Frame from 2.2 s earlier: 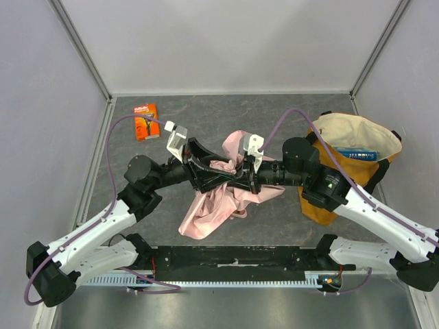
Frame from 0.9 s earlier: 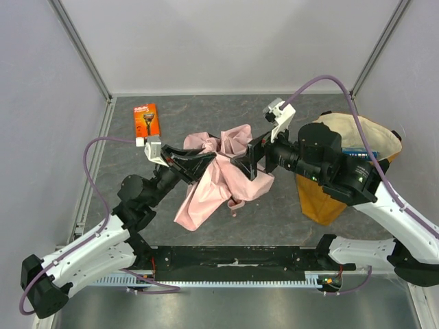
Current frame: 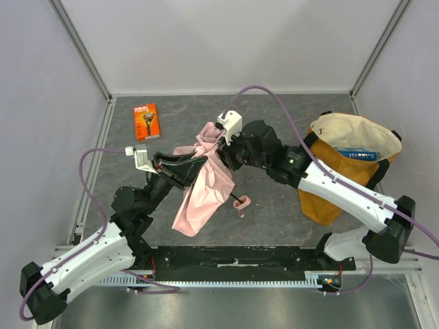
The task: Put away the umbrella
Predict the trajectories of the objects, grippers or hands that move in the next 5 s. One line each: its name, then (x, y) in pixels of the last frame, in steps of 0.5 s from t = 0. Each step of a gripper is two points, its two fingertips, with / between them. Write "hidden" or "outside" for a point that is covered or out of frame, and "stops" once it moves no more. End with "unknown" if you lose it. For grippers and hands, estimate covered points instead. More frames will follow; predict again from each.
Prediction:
pink folding umbrella: (208, 178) (218, 159) (204, 143) (204, 146) (202, 151) (204, 169) (204, 176) (203, 176) (204, 173) (203, 168) (198, 162)
robot's left gripper: (203, 152)/(206, 156) (197, 141)/(200, 143) (181, 127)/(186, 127) (177, 126)/(181, 124) (175, 134)/(178, 133) (185, 142)/(187, 144) (196, 148)/(197, 151) (201, 147)/(203, 151) (205, 147)/(207, 150) (177, 136)/(180, 135) (170, 139)/(172, 137)
robot's right gripper: (216, 156)/(218, 154) (234, 165)/(253, 149) (197, 190)/(212, 183) (193, 202)/(193, 202) (205, 223)/(216, 204) (207, 168)/(220, 146) (206, 180)/(214, 156) (205, 179)/(216, 157) (195, 184)/(210, 161) (223, 189)/(230, 181) (184, 198)/(184, 198)

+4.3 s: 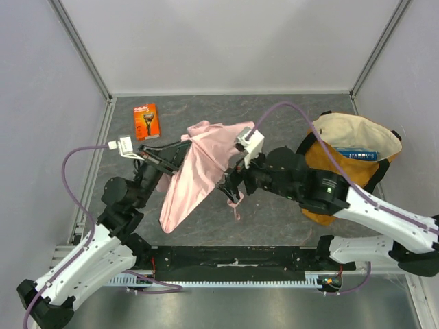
pink folding umbrella: (204, 170) (199, 164) (194, 158) (198, 163) (203, 168) (204, 175) (203, 178) (203, 174) (204, 170) (202, 171) (199, 171)
robot's left gripper: (187, 139)/(190, 139) (172, 139)/(175, 136) (172, 147)/(173, 146) (181, 149)/(183, 148) (190, 148)/(193, 149) (197, 153)/(199, 155) (202, 153)/(205, 156) (206, 150)/(207, 152) (205, 150)/(206, 151) (203, 149)/(204, 149) (202, 147)/(202, 147)
robot's right gripper: (216, 184)/(235, 163) (186, 209)/(186, 209) (199, 175)/(199, 175) (218, 199)/(231, 186) (217, 174)/(232, 149) (204, 182)/(213, 155) (199, 184)/(208, 159) (196, 183)/(207, 159) (191, 179)/(206, 155) (188, 177)/(197, 163) (184, 173)/(193, 159)

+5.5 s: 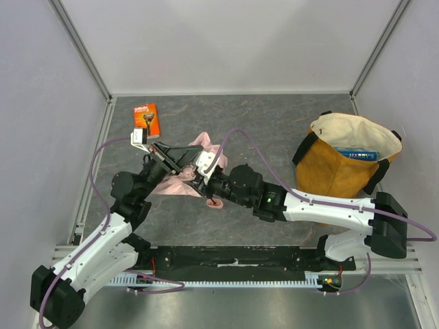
pink folding umbrella: (193, 173) (212, 167) (270, 124) (250, 137) (232, 165) (221, 172) (213, 178) (209, 181) stops
robot's left gripper: (202, 146)/(202, 146) (192, 137)/(196, 144) (162, 149)/(176, 152) (155, 176)/(167, 176) (158, 183)/(169, 181) (151, 185)/(160, 180) (145, 193)/(156, 185) (166, 209)/(177, 195) (173, 202)/(180, 187) (174, 199)/(180, 185) (172, 205)/(179, 189)
robot's right gripper: (184, 176)/(188, 170) (204, 168)/(208, 163) (249, 124)/(255, 120) (231, 142)/(233, 137) (216, 192)/(216, 187) (201, 197)/(201, 191) (186, 203)/(187, 199) stops

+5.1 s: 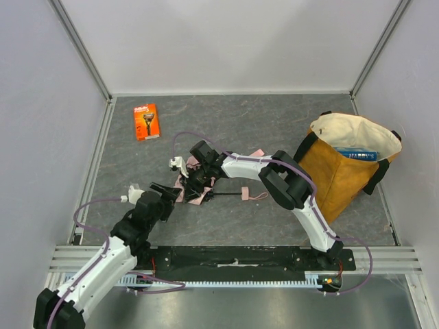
pink folding umbrella: (208, 184) (209, 184) (211, 183) (214, 183) (217, 185) (218, 185) (221, 184) (223, 185) (225, 188) (228, 188) (230, 184)
robot's left gripper: (172, 206)/(179, 189) (176, 200)/(182, 186) (180, 194)/(184, 184) (181, 196)/(189, 181) (188, 192)/(194, 175) (187, 200)/(193, 181) (194, 193)/(197, 181) (193, 190)/(195, 183) (198, 194)/(201, 187) stops
robot's right gripper: (187, 205)/(187, 201) (187, 205)/(187, 201) (190, 203)/(190, 199) (194, 202)/(194, 198) (197, 204)/(197, 201) (197, 203)/(197, 199) (199, 199)/(200, 196) (199, 201)/(200, 197) (201, 209)/(209, 194) (216, 202)/(227, 182) (208, 203)/(214, 187)

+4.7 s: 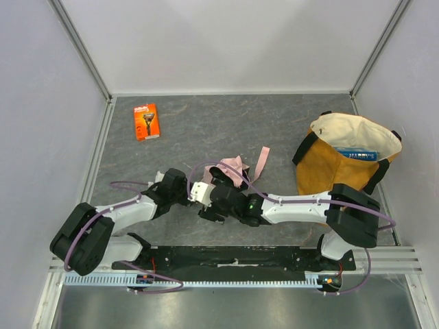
robot's left gripper: (198, 196)/(201, 189) (198, 197)/(202, 189) (195, 194)/(199, 186) (179, 197)/(190, 180) (185, 198)/(195, 185) (197, 194)/(206, 182) (201, 187)/(206, 177) (204, 183)/(205, 180) (205, 186)/(206, 182) stops
robot's right gripper: (212, 210)/(220, 189) (209, 203)/(215, 187) (206, 199)/(209, 192) (204, 198)/(207, 192) (205, 195)/(207, 192) (205, 194)/(207, 192) (206, 193)/(207, 192) (207, 193)/(208, 192) (205, 194)/(212, 189) (215, 203)/(228, 186) (210, 206)/(221, 186)

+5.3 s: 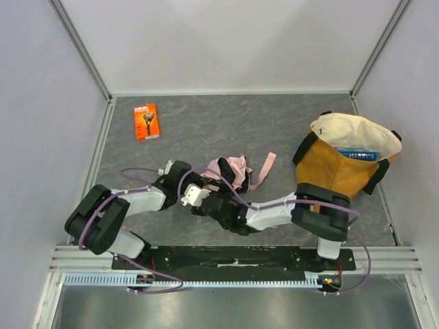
pink folding umbrella: (231, 180) (231, 180) (229, 178) (224, 173) (218, 171) (217, 174) (217, 175) (219, 179) (221, 183) stops
robot's left gripper: (206, 188)/(210, 183) (206, 188)/(209, 182) (203, 188)/(206, 183) (188, 191)/(195, 175) (185, 191)/(192, 177) (191, 187)/(198, 174) (194, 184)/(198, 173) (196, 184)/(199, 177) (197, 189)/(200, 184) stops
robot's right gripper: (208, 198)/(218, 180) (211, 189)/(216, 182) (210, 188)/(212, 186) (206, 181)/(208, 178) (201, 179)/(204, 176) (200, 186)/(201, 184) (200, 188)/(202, 186) (201, 187)/(204, 184) (208, 188)/(217, 183) (209, 200)/(221, 186) (199, 196)/(211, 181)

